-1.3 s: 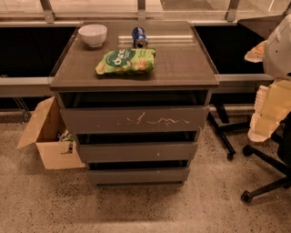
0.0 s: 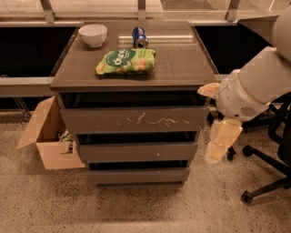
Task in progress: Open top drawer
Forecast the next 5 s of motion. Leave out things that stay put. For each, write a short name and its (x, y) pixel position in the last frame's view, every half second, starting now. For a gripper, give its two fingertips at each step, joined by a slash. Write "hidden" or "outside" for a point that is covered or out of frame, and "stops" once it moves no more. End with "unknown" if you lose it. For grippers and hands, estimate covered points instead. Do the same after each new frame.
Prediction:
gray drawer with scratched front: (135, 116) (135, 116) (135, 116) (135, 116) (135, 116) (135, 116) (135, 116) (135, 116) (134, 118) (134, 123) (134, 126)
robot gripper with yellow fingers: (199, 91)/(210, 161) (187, 99)/(199, 164) (184, 105)/(195, 164) (185, 108)/(195, 161) (184, 106)/(195, 156) (179, 99)/(191, 148) (175, 96)/(186, 142) (173, 101)/(181, 140) (172, 108)/(177, 136) (171, 117)/(173, 131) (172, 122)/(173, 132)

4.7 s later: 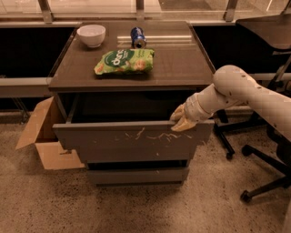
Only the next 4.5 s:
gray drawer with scratched front: (133, 124) (134, 126) (134, 127) (134, 127) (134, 127) (134, 127) (134, 127) (134, 132) (134, 140) (134, 139)
robot gripper with yellow fingers: (171, 120)/(172, 129) (171, 122)/(173, 132) (169, 121)/(172, 135) (168, 115)/(174, 142) (170, 103)/(182, 152) (167, 112)/(179, 156) (164, 122)/(176, 161) (166, 130)/(172, 151) (169, 144)/(172, 152) (169, 143)/(172, 150)

